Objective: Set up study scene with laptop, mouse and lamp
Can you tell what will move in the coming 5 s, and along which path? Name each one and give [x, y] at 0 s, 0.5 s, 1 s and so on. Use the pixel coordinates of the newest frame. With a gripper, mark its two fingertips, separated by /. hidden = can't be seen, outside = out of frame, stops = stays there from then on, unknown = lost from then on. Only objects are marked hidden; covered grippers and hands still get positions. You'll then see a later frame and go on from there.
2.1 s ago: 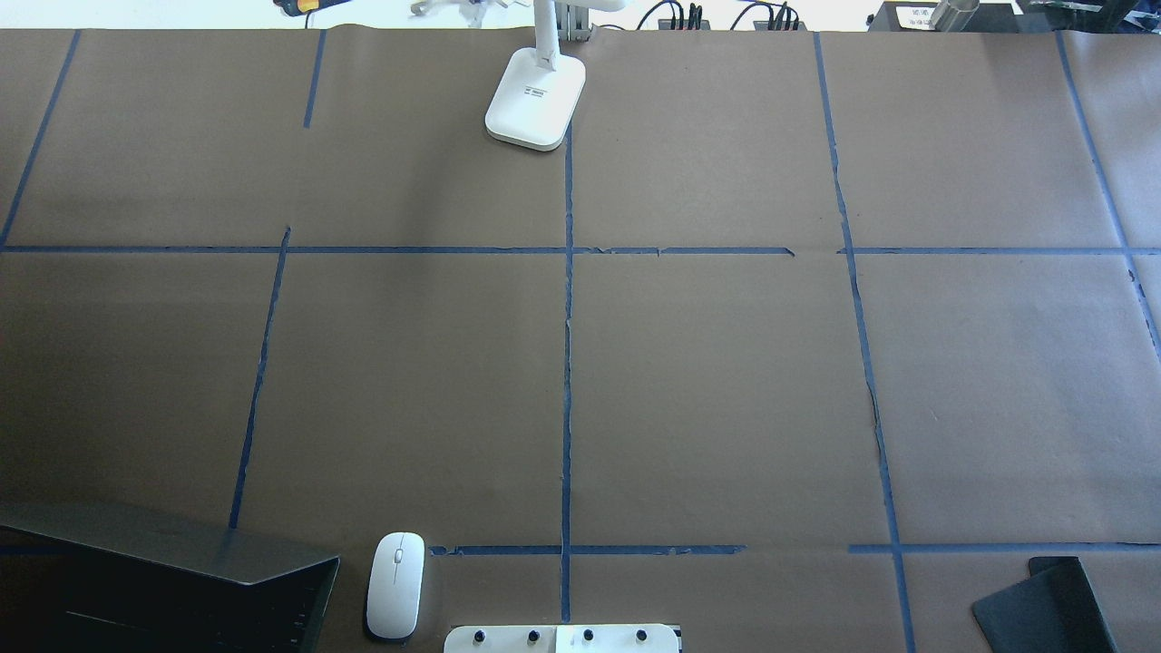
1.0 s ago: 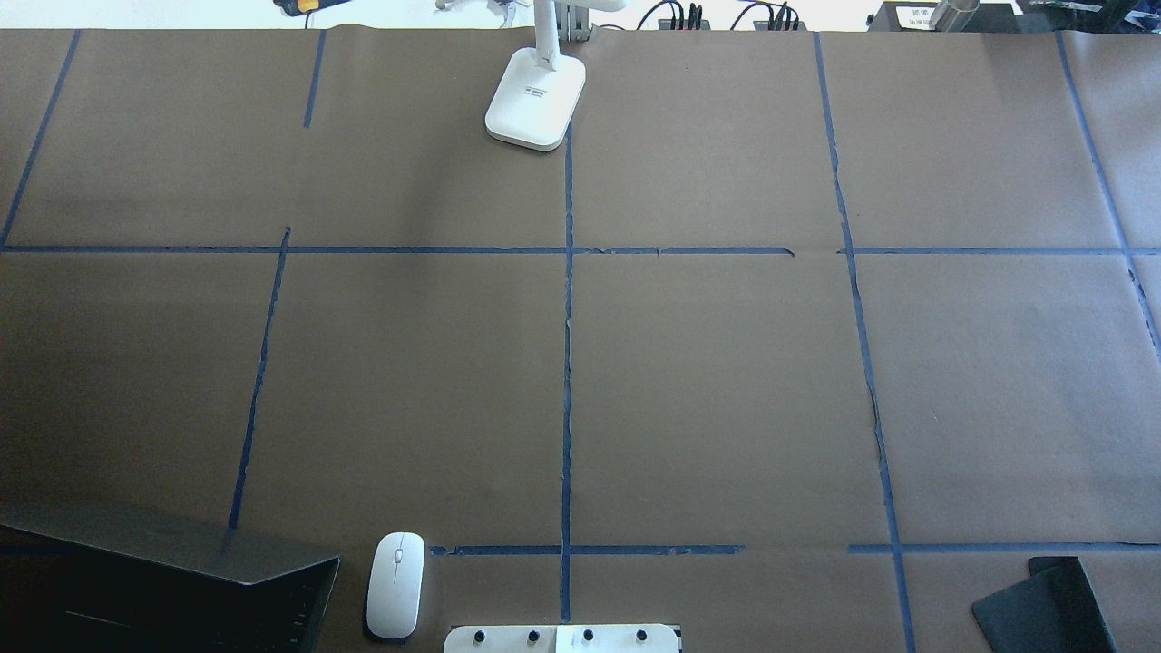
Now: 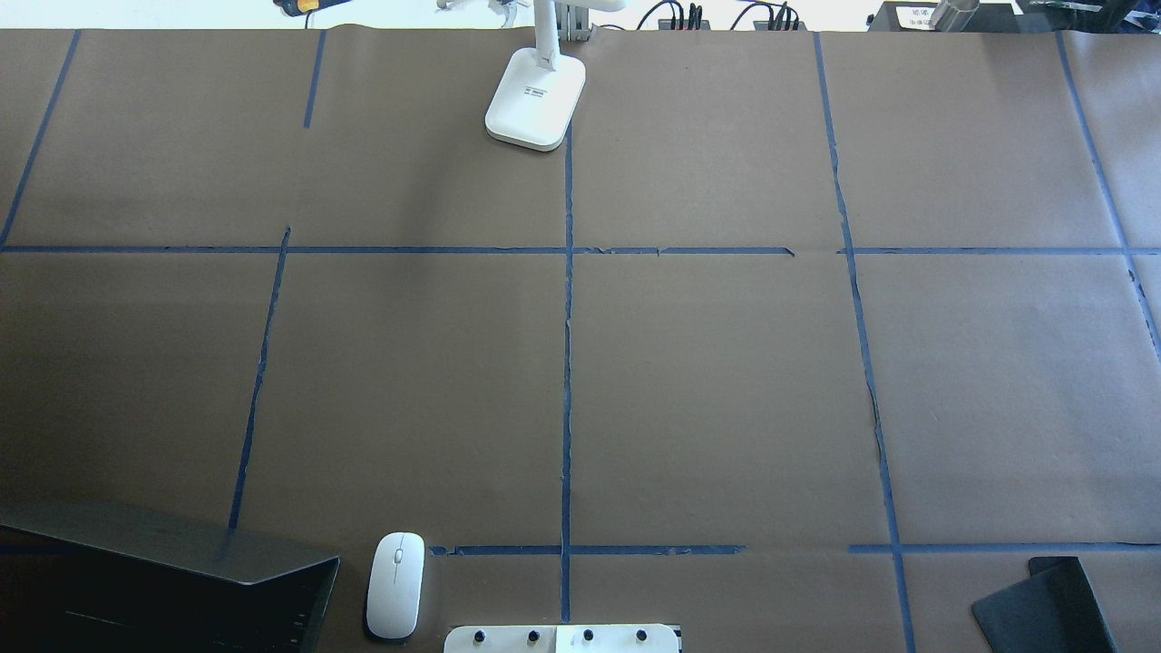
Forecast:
grey open laptop: [160, 599] [160, 599] [160, 599] [160, 599] [160, 599] [160, 599] [160, 599] [156, 596] [146, 575] [159, 510] [244, 410]
robot's left gripper: outside outside outside/[13, 386] outside/[72, 419] outside/[93, 464] [39, 576]/[122, 491] [70, 603]/[141, 517] [102, 582]/[141, 530] [99, 480]/[103, 474] [86, 394]/[88, 389] [194, 282]/[196, 278]

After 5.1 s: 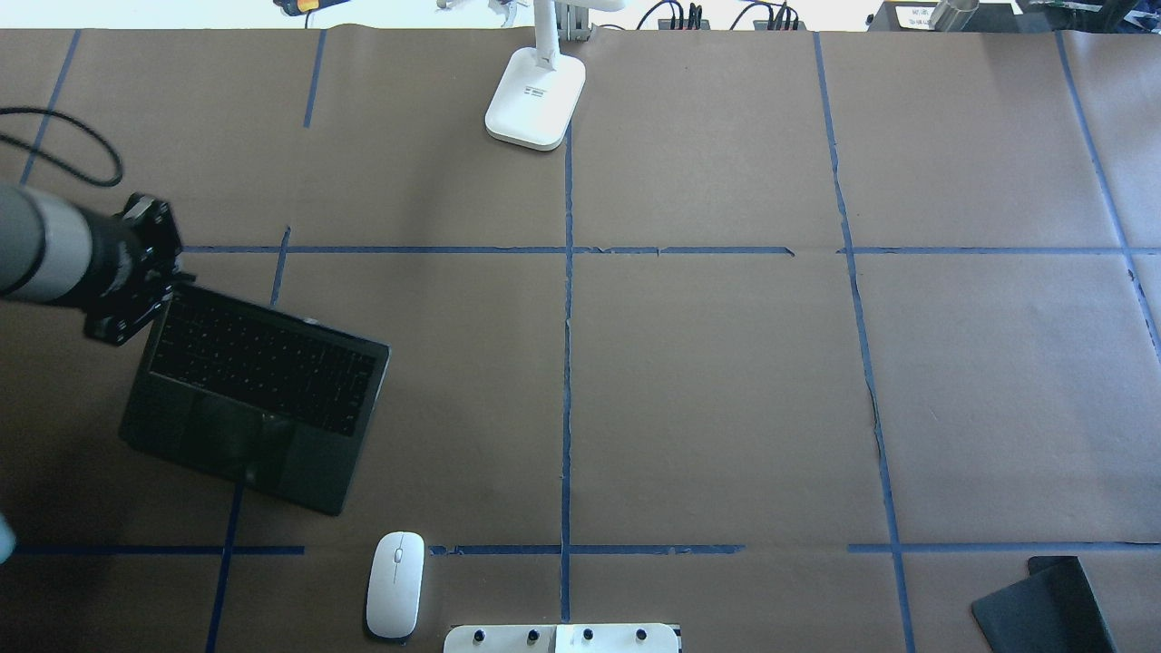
grey open laptop: [256, 395] [370, 309] [469, 269] [529, 276] stops
robot's left gripper: [215, 268]/[216, 264] [355, 190]/[356, 186] [467, 170]/[467, 166] [532, 185]/[532, 181] [543, 188]/[543, 184] [537, 182]/[537, 173] [537, 179]/[544, 119] [505, 206]/[522, 140] [472, 232]/[496, 165] [456, 285]/[492, 224] [418, 385]/[478, 322]
robot's right gripper: outside outside outside outside outside outside outside outside [1101, 431]/[1159, 433] [1094, 500]/[1157, 498] [1058, 547]/[1120, 545]

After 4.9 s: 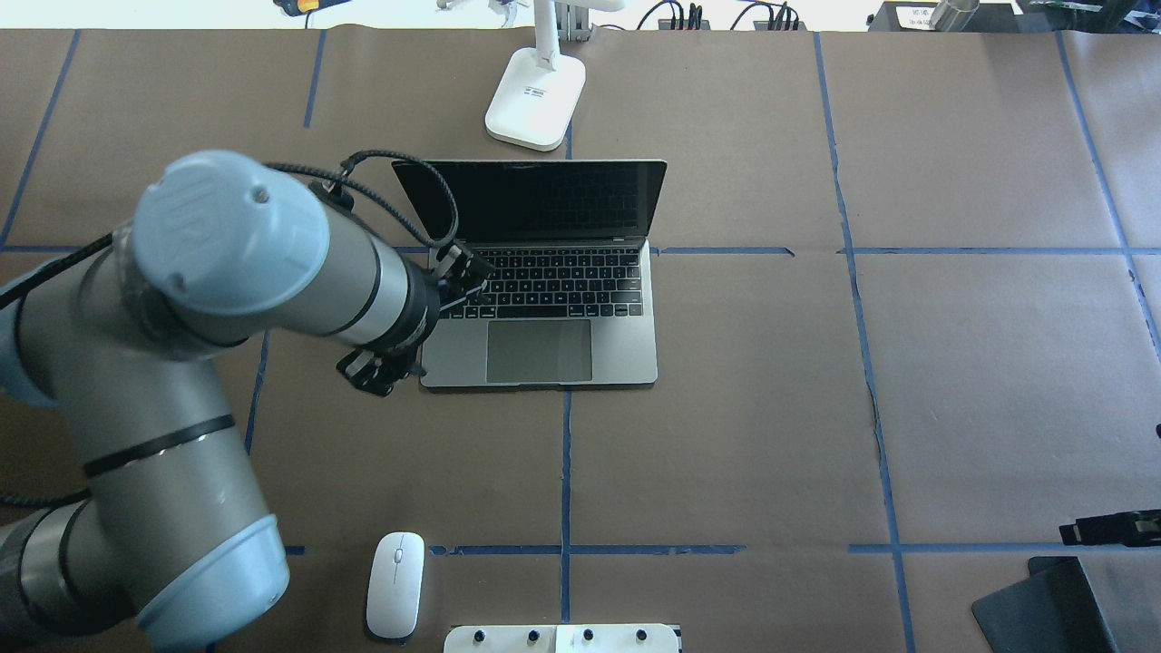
black mouse pad: [1050, 628] [1050, 628] [1050, 628] [1050, 627] [1040, 623] [975, 576] [887, 491] [820, 413] [752, 318] [736, 299] [733, 299]
robot's left gripper: [428, 363]/[480, 303] [410, 424]/[475, 363] [409, 428]/[475, 366] [400, 426]/[467, 363] [397, 424]/[464, 361] [384, 428]/[452, 366] [341, 475]/[417, 427] [301, 541]/[384, 511] [291, 577]/[377, 553] [298, 619]/[385, 607] [304, 613]/[387, 623]
robot's right gripper: [1067, 535]/[1129, 534] [1052, 578]/[1110, 574] [1065, 594]/[1113, 591] [1067, 596]/[1103, 593] [1068, 589]/[1069, 589] [995, 529]/[996, 529] [926, 442]/[927, 442] [845, 348]/[846, 348] [791, 273]/[791, 274] [771, 257]/[771, 257] [763, 244]/[783, 252]

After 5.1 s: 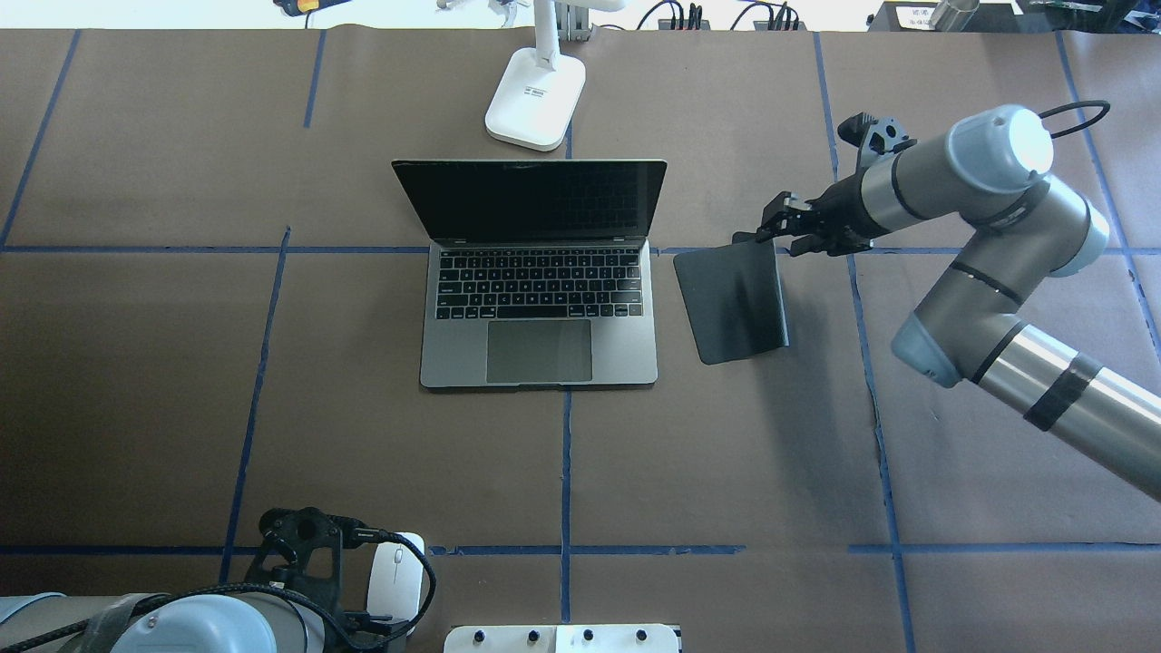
white computer mouse: [395, 584] [395, 584] [395, 584] [395, 584] [395, 584] [394, 583] [424, 547] [504, 482] [610, 398] [697, 324] [731, 282]
robot's left gripper: [307, 612]/[388, 623] [342, 600]/[417, 616] [350, 585]/[423, 599] [368, 574]/[440, 586] [369, 571]/[440, 583] [379, 569]/[427, 577] [395, 543]/[443, 549] [478, 473]/[528, 478] [579, 397]/[628, 398] [682, 317]/[728, 310] [719, 272]/[764, 267]
robot's right gripper: [765, 238]/[791, 249] [805, 206]/[855, 232] [814, 207]/[864, 233] [814, 207]/[864, 233] [815, 208]/[866, 234] [816, 209]/[867, 235] [818, 210]/[868, 236] [845, 207]/[895, 235] [863, 209]/[913, 238] [871, 215]/[921, 244] [880, 218]/[930, 247]

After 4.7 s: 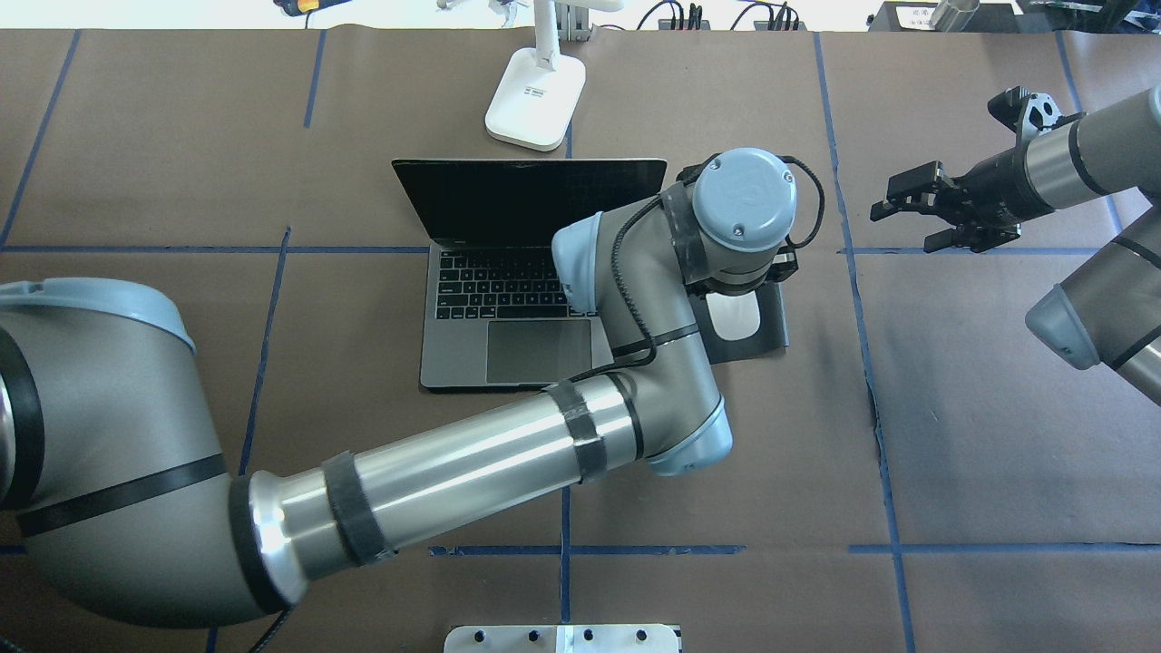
white computer mouse: [729, 296] [733, 271] [735, 281] [736, 292] stops
robot's left gripper: [704, 296]/[750, 289] [715, 267]/[759, 263] [709, 275]/[752, 272] [718, 286]/[761, 284] [719, 292]/[766, 290] [720, 289]/[777, 286] [735, 277]/[798, 273] [658, 283]/[726, 278] [535, 284]/[602, 285] [363, 262]/[424, 276] [141, 216]/[195, 242]
robot's right gripper: [874, 216]/[924, 245] [883, 220]/[933, 249] [882, 221]/[932, 250] [882, 222]/[932, 250] [883, 221]/[933, 250] [882, 223]/[932, 252] [890, 217]/[939, 247] [918, 201]/[966, 234] [956, 189]/[1004, 224] [1051, 228]/[1102, 251] outside

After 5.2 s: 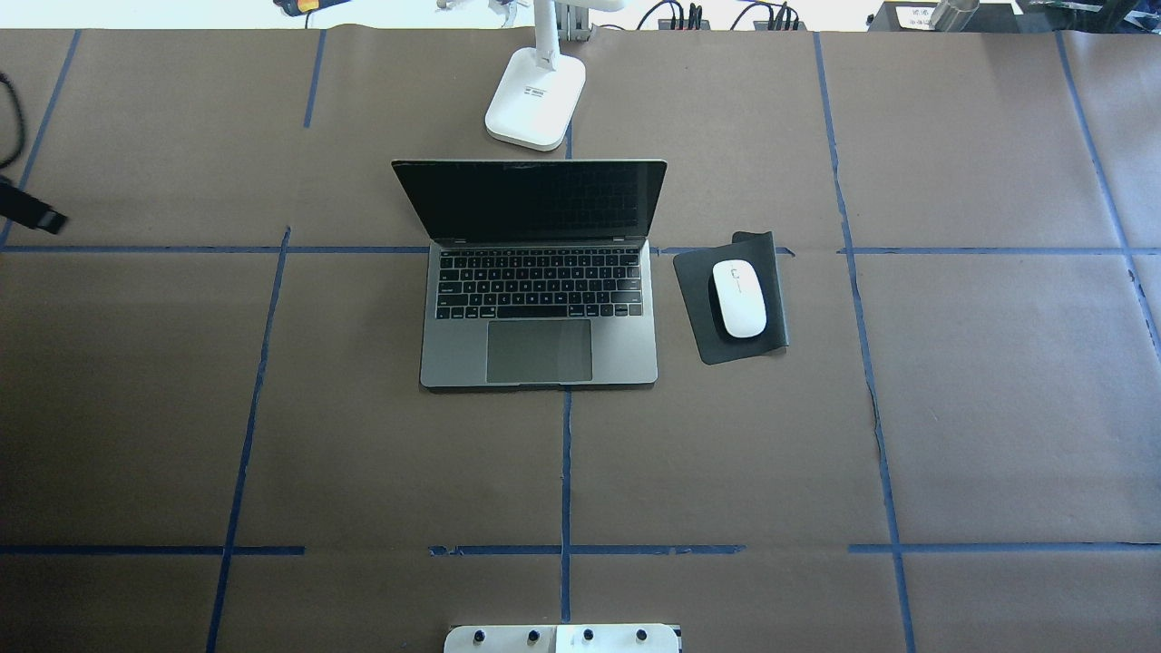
robot's left gripper: [26, 199]/[79, 230] outside outside outside outside outside outside outside outside outside outside

